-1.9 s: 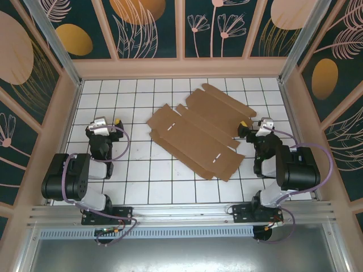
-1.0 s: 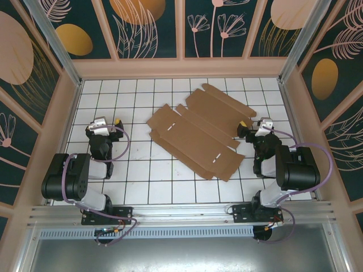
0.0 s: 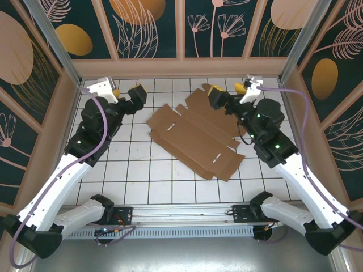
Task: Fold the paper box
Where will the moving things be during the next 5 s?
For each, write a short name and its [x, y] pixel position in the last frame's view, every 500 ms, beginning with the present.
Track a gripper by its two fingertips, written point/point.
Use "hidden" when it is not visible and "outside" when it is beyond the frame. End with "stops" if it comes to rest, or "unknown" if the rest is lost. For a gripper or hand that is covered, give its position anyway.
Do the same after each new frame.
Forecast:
brown cardboard box blank: [201, 131] [201, 131] [201, 130] [199, 126] [196, 131] [194, 133] [194, 133] [189, 134] [183, 136] [183, 136] [181, 133]
robot's left gripper: [119, 90]/[140, 85] [172, 134]/[172, 134] [189, 137]/[189, 137] [176, 117]/[176, 117] [189, 105]/[189, 105] [185, 100]/[185, 100] [184, 126]/[184, 126] [178, 119]/[178, 119] [179, 110]/[179, 110] [175, 136]/[175, 136] [170, 131]/[170, 131]
robot's right gripper: [214, 86]/[235, 84] [213, 121]/[218, 121] [227, 120]/[227, 120] [226, 125]/[227, 125] [194, 147]/[195, 147] [209, 121]/[213, 122] [226, 140]/[227, 140] [202, 152]/[204, 152] [181, 132]/[189, 132] [188, 112]/[200, 112] [196, 127]/[205, 128]

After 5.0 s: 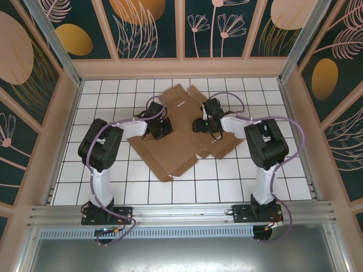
brown cardboard box blank: [181, 133] [182, 132] [183, 132] [182, 131] [181, 131] [181, 131] [182, 131] [182, 130] [191, 120] [189, 120] [179, 124]
robot's right gripper: [196, 128]/[205, 128] [194, 119]/[210, 118] [220, 113]/[232, 114] [217, 121]/[220, 122] [216, 122]/[217, 122] [216, 120]/[219, 118] [213, 122]/[218, 124] [215, 124]/[215, 124] [222, 109]/[223, 109] [214, 104]/[214, 103] [180, 114]/[181, 113]

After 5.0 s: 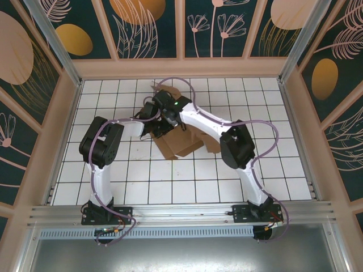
brown cardboard box blank: [179, 124] [180, 122] [188, 116] [179, 130] [173, 140] [173, 141] [171, 143] stops
robot's left gripper: [173, 129]/[173, 129] [172, 129]/[172, 128] [167, 130]/[168, 130] [166, 128]/[166, 128] [164, 140]/[164, 140] [164, 139]/[164, 139] [164, 126]/[164, 126] [162, 132]/[163, 131] [155, 138]/[155, 138] [154, 142]/[154, 142] [157, 146]/[157, 146]
robot's right gripper: [181, 114]/[181, 113] [184, 110]/[184, 109] [209, 98]/[210, 98] [210, 108]/[213, 107] [204, 132]/[209, 131] [206, 129]/[206, 129] [202, 128]/[205, 124] [200, 120]/[207, 116] [209, 120]/[209, 120] [209, 122]/[220, 121] [206, 127]/[211, 127]

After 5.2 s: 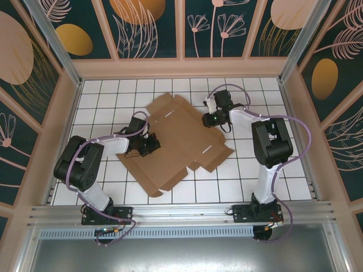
brown cardboard box blank: [172, 144] [177, 149] [178, 150] [178, 150] [178, 150] [178, 151] [178, 151] [184, 152] [189, 153] [193, 155] [192, 155]
robot's left gripper: [160, 147]/[160, 147] [174, 150]/[175, 150] [187, 109]/[189, 108] [184, 124]/[185, 124] [182, 125]/[182, 125] [182, 125]/[182, 125] [181, 125]/[182, 125] [177, 132]/[177, 132] [182, 136]/[182, 136] stops
robot's right gripper: [204, 122]/[207, 121] [195, 117]/[204, 113] [221, 109]/[230, 110] [225, 141]/[233, 149] [230, 137]/[236, 145] [226, 146]/[230, 153] [219, 145]/[220, 148] [224, 135]/[224, 136] [213, 123]/[215, 123] [206, 127]/[209, 126] [224, 123]/[226, 123]

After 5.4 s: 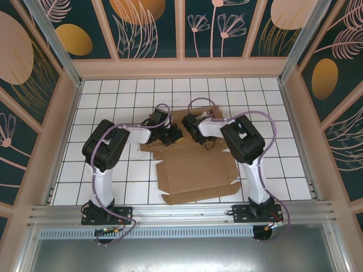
brown cardboard box blank: [191, 155] [191, 155] [191, 155] [191, 154] [190, 152] [190, 151] [191, 151] [188, 152] [185, 152] stops
robot's left gripper: [183, 137]/[183, 137] [182, 137]/[182, 137] [177, 130]/[180, 128] [133, 134]/[143, 128] [138, 138]/[145, 134] [150, 133]/[154, 129] [150, 129]/[151, 129] [144, 130]/[144, 130] [155, 130]/[164, 126] [156, 127]/[167, 124] [144, 128]/[146, 127]
robot's right gripper: [223, 127]/[224, 126] [238, 118]/[245, 118] [210, 112]/[220, 112] [196, 139]/[205, 137] [195, 137]/[203, 135] [196, 134]/[204, 133] [197, 135]/[205, 134] [202, 139]/[210, 138] stops

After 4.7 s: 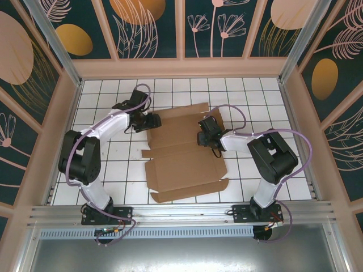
brown cardboard box blank: [185, 152] [183, 151] [183, 151] [182, 152] [180, 153] [179, 151] [176, 146] [175, 143] [175, 140] [174, 136] [171, 130]
robot's left gripper: [146, 127]/[158, 124] [141, 128]/[141, 128] [139, 134]/[146, 135] [129, 110]/[141, 107] [169, 122]/[174, 122] [171, 145]/[171, 145] [173, 129]/[173, 129] [173, 122]/[174, 122] [157, 136]/[158, 136] [161, 136]/[161, 136] [172, 129]/[173, 129]
robot's right gripper: [201, 138]/[210, 138] [202, 138]/[210, 138] [201, 138]/[209, 137] [200, 138]/[208, 138] [202, 123]/[211, 123] [187, 123]/[187, 123] [199, 133]/[199, 133] [199, 131]/[209, 131] [213, 138]/[223, 141] [214, 140]/[215, 140] [208, 122]/[209, 121]

